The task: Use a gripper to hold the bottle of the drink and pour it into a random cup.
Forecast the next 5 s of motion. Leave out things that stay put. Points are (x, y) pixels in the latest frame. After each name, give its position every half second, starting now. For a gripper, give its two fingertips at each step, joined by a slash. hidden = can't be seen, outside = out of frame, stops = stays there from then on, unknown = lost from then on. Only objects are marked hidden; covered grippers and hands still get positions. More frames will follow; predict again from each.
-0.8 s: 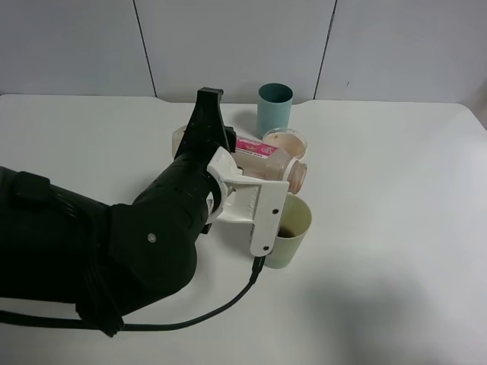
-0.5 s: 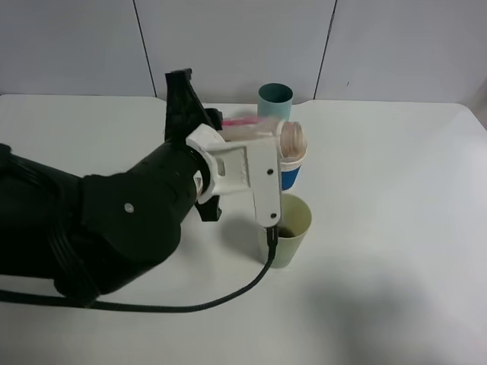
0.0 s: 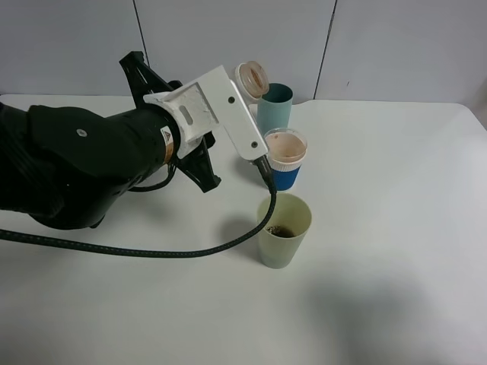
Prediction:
clear plastic bottle with pink label: (219, 114) (197, 102) (191, 96) (178, 79) (158, 80) (159, 98) (155, 131) (158, 149) (157, 153) (155, 157) (151, 158)
black gripper: (177, 85)/(212, 144) (156, 91)/(195, 131) (153, 99)/(194, 128) (145, 96)/(190, 113) (132, 102)/(183, 106) (136, 120)/(185, 118) (134, 149)/(178, 147) (138, 166)/(179, 164) (138, 170)/(180, 169) (132, 170)/(182, 172) (113, 152)/(178, 161)

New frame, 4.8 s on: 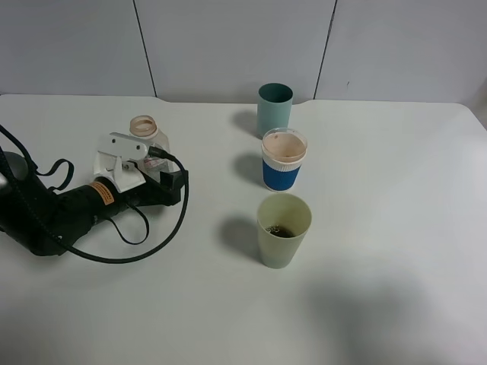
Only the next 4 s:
black gripper: (119, 164)/(186, 175) (101, 125)/(163, 130) (84, 86)/(140, 86) (70, 55)/(122, 50) outside outside outside outside outside

